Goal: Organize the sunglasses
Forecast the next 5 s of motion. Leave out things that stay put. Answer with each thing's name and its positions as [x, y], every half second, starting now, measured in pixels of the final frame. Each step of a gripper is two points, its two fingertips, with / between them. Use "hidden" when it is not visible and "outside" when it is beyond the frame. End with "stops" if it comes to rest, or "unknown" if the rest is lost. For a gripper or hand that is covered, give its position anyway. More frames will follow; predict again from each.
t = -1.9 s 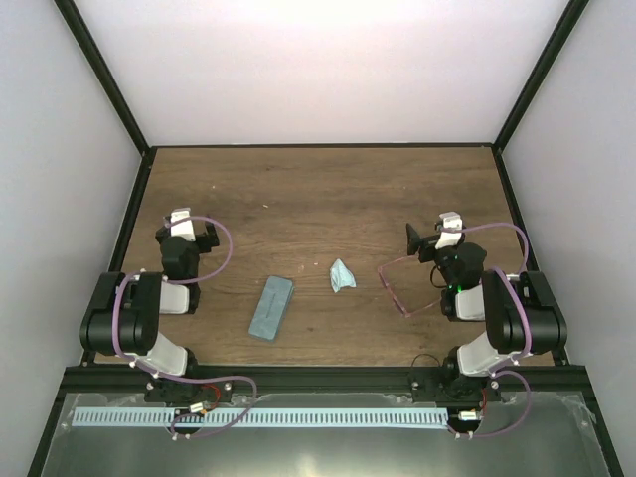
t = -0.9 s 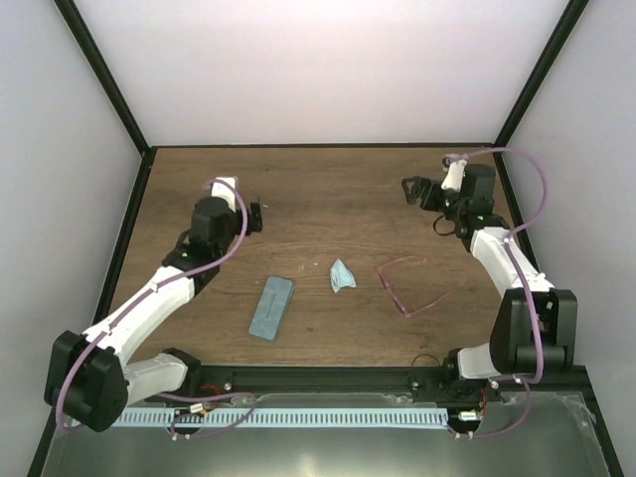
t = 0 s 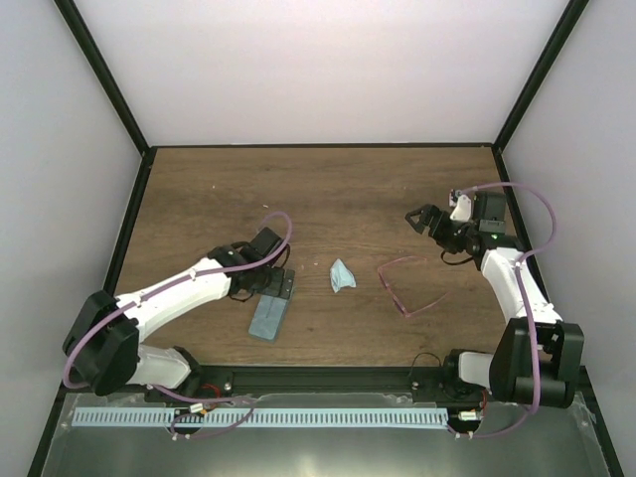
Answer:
gray glasses case with green lining: [271, 308] [271, 308] [271, 308] [279, 305] [312, 278] [334, 252] [337, 236] [335, 233] [335, 231] [335, 226] [331, 219]
robot's left gripper: [254, 277]/[289, 285] [264, 290]/[298, 300] [263, 296]/[294, 306] [267, 297]/[290, 304] [308, 261]/[329, 264] [331, 241]/[347, 236] [327, 228]/[341, 221] [320, 222]/[333, 213] [325, 220]/[336, 211] [327, 213]/[337, 203] [326, 205]/[339, 192]
robot's right gripper: [407, 216]/[430, 231] [406, 222]/[429, 237] [405, 223]/[429, 239] [405, 225]/[428, 240] [390, 226]/[412, 238] [352, 234]/[373, 239] [345, 229]/[367, 235] [343, 224]/[365, 231] [344, 231]/[366, 238] [340, 224]/[349, 226] [344, 226]/[346, 226]

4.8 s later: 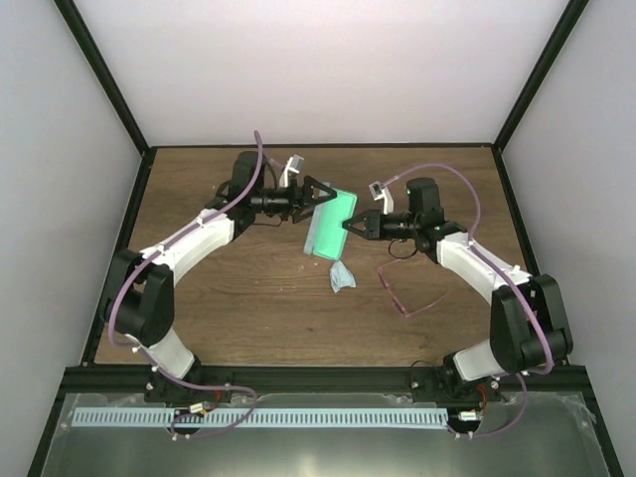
gray glasses case with green lining: [330, 223] [332, 210] [340, 198] [354, 201] [353, 225] [356, 226] [358, 227] [348, 230] stops
robot's left gripper: [324, 207]/[337, 194] [311, 199]/[331, 187] [282, 194]/[309, 185] [254, 168]/[282, 159] [257, 165]/[281, 155] [261, 172]/[284, 161] [261, 177]/[283, 165] [256, 177]/[278, 165] [267, 186]/[289, 174] [314, 195]/[338, 203] [316, 196]/[334, 206]
robot's right gripper: [343, 225]/[346, 225] [345, 220]/[348, 220] [350, 188]/[354, 189] [375, 199]/[379, 198] [369, 216]/[375, 214] [350, 208]/[364, 204] [341, 214]/[344, 214] [335, 226]/[337, 226] [323, 219]/[331, 219] [362, 208]/[374, 210] [371, 226]/[384, 227]

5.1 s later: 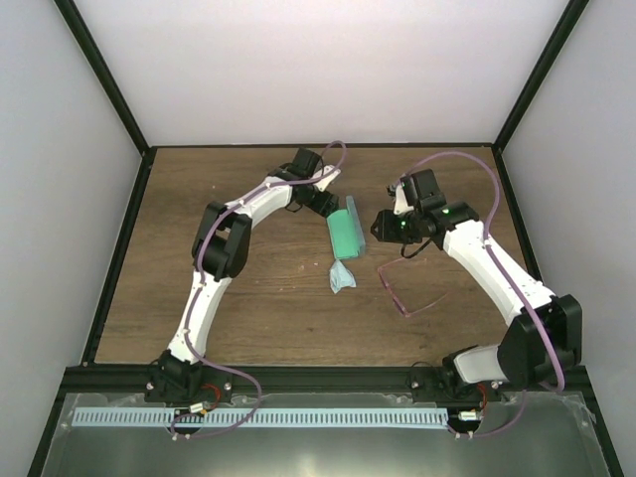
gray glasses case with green lining: [346, 231] [346, 231] [333, 235] [319, 220] [310, 213] stops
light blue cleaning cloth: [342, 276] [342, 276] [340, 280] [340, 281] [340, 281] [340, 281] [337, 280] [331, 272] [321, 251] [313, 278] [311, 280]
robot's left gripper: [318, 196]/[335, 208] [325, 205]/[335, 212] [309, 225]/[311, 226] [285, 230]/[287, 230] [277, 229]/[284, 226] [263, 237]/[279, 231] [238, 238]/[266, 228] [229, 257]/[258, 248] [241, 261]/[268, 253] [244, 262]/[272, 255] [242, 268]/[270, 261]
robot's right gripper: [372, 230]/[385, 231] [374, 234]/[387, 236] [374, 240]/[386, 242] [370, 245]/[382, 248] [376, 254]/[390, 258] [360, 270]/[376, 271] [343, 292]/[355, 291] [338, 282]/[339, 282] [322, 255]/[322, 255] [316, 277]/[329, 278] [302, 292]/[314, 290]

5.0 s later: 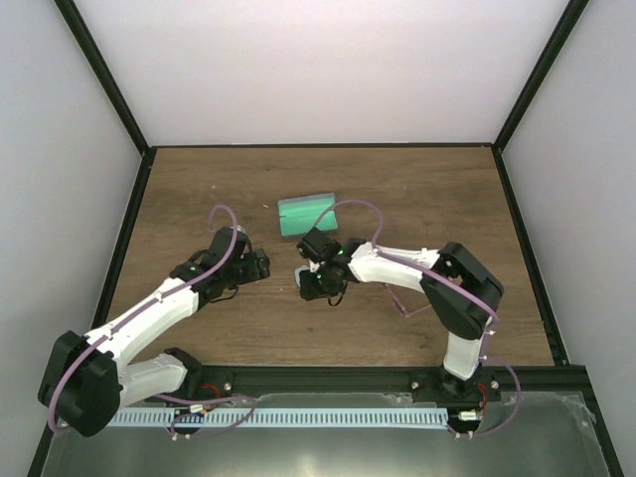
light blue cleaning cloth: [311, 280] [311, 280] [292, 282] [304, 290] [301, 280] [296, 278] [309, 291] [312, 292] [314, 294] [323, 292] [324, 292]
robot's left gripper: [242, 268]/[270, 261] [241, 269]/[269, 262] [239, 266]/[271, 257] [234, 263]/[268, 254] [232, 264]/[266, 256] [233, 266]/[267, 258] [243, 265]/[271, 259] [260, 262]/[273, 260] [257, 262]/[287, 257] [257, 262]/[286, 258] [271, 266]/[294, 264]
robot's right gripper: [302, 295]/[313, 293] [309, 297]/[309, 297] [286, 266]/[287, 266] [315, 278]/[315, 278] [291, 251]/[291, 251] [320, 295]/[321, 295] [322, 289]/[331, 288] [318, 290]/[321, 290] [331, 315]/[334, 315] [347, 301]/[352, 301] [344, 262]/[352, 262]

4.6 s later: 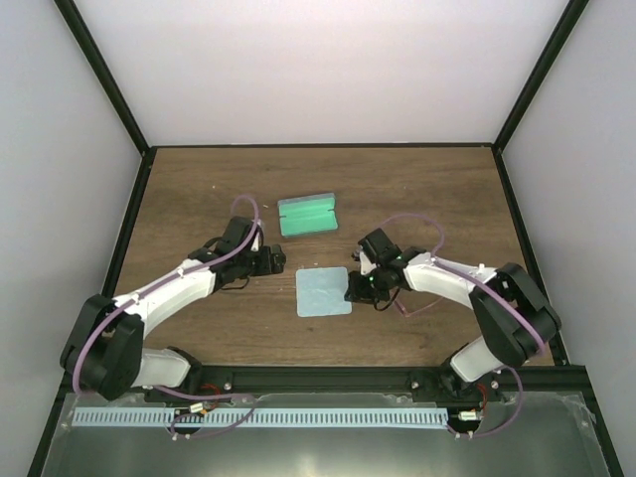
robot's left gripper: [257, 263]/[286, 259] [270, 265]/[293, 264] [269, 266]/[292, 264] [267, 270]/[290, 269] [285, 273]/[300, 273] [295, 272]/[305, 272] [302, 272]/[303, 272] [303, 264]/[303, 264] [301, 274]/[301, 274] [295, 284]/[295, 284] [295, 294]/[296, 294]
robot's right gripper: [346, 298]/[351, 298] [346, 263]/[354, 263] [343, 271]/[351, 270] [340, 268]/[340, 268] [340, 268]/[340, 268] [340, 268]/[340, 268] [341, 268]/[341, 268] [344, 269]/[344, 269] [342, 268]/[342, 268] [337, 280]/[337, 280] [339, 288]/[339, 288]

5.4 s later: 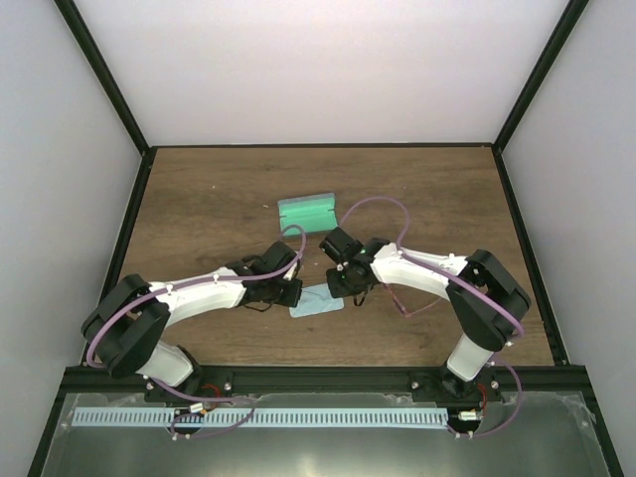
light blue cleaning cloth: [316, 300] [316, 301] [316, 302] [316, 302] [316, 302] [316, 302] [316, 302] [316, 302] [316, 302] [314, 296] [306, 261]
robot's left gripper: [298, 295]/[298, 295] [296, 300]/[297, 300] [288, 302]/[300, 305] [282, 294]/[299, 297] [282, 304]/[300, 305] [286, 299]/[301, 300] [278, 308]/[299, 308] [288, 307]/[299, 307] [298, 304]/[299, 304] [296, 304]/[297, 304] [290, 265]/[291, 265]
robot's right gripper: [340, 289]/[340, 289] [342, 294]/[342, 294] [336, 297]/[343, 295] [333, 291]/[341, 290] [333, 295]/[342, 293] [333, 297]/[342, 295] [335, 297]/[337, 296] [335, 297]/[336, 297] [335, 297]/[335, 297] [335, 295]/[335, 295] [321, 251]/[321, 251]

